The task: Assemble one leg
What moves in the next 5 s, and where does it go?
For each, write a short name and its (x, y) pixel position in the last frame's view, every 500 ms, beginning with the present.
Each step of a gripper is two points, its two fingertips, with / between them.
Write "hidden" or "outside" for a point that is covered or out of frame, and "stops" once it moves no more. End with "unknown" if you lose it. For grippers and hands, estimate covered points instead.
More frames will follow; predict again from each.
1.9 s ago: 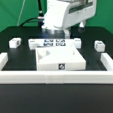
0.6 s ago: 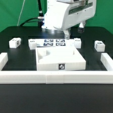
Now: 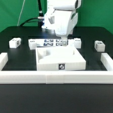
white square tabletop: (60, 59) (60, 59) (60, 59) (60, 59) (60, 59) (60, 59) (61, 60) (61, 60) (65, 60) (79, 62) (84, 64)
gripper: (65, 45)/(69, 39) (64, 47)/(63, 42) (65, 47)/(61, 43) (64, 49)/(60, 44) (63, 53)/(59, 48) (62, 54)/(58, 48) (60, 51)/(60, 50) (60, 51)/(60, 51) (67, 52)/(67, 51) (81, 55)/(81, 54) (84, 55)/(84, 55)

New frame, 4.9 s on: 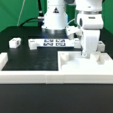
gripper: (84, 55)/(84, 55) (85, 56)/(84, 54) (86, 58)/(83, 52) (86, 58)/(83, 52) (87, 44)/(85, 39) (85, 45)/(88, 40) (84, 42)/(96, 40) (90, 41)/(106, 40) (89, 40)/(104, 40) (92, 38)/(106, 38) (90, 42)/(105, 43)

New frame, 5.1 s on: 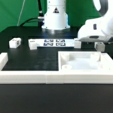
white table leg with tags: (100, 46) (100, 46) (99, 46) (98, 46) (98, 43) (99, 38) (99, 33) (103, 31) (101, 33) (100, 34) (99, 37)
gripper: (91, 43)/(105, 43) (91, 45)/(105, 46) (94, 46)/(101, 46) (94, 46)/(101, 46) (95, 34)/(101, 35) (96, 33)/(103, 33) (95, 33)/(102, 33) (98, 30)/(106, 30) (96, 33)/(103, 32) (96, 33)/(103, 32) (94, 36)/(101, 36)

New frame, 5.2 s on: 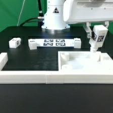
white table leg with tags: (98, 38) (99, 39) (103, 45) (106, 51) (106, 54) (106, 56) stops
gripper: (93, 37)/(101, 37) (95, 39)/(102, 39) (101, 45)/(110, 44) (102, 50)/(110, 49) (102, 53)/(110, 52) (102, 55)/(110, 54) (97, 56)/outside (97, 53)/outside (98, 50)/outside (94, 53)/(112, 49) (97, 53)/outside

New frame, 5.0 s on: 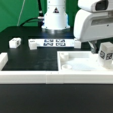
gripper: (97, 53)/outside (103, 52)/(111, 50) (101, 51)/(111, 51) (101, 51)/(110, 53) (102, 51)/(110, 53) (96, 52)/outside (97, 54)/outside (100, 54)/(112, 51) (102, 53)/(110, 52) (100, 53)/(111, 53) (101, 52)/(109, 54)

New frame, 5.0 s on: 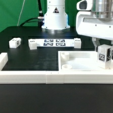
gripper: (101, 52)/(109, 54) (100, 52)/(111, 55) (95, 52)/outside (95, 53)/outside (95, 55)/outside (101, 54)/(110, 53) (100, 53)/(110, 54) (101, 53)/(108, 55) (101, 52)/(106, 55) (99, 51)/(110, 57) (95, 52)/outside

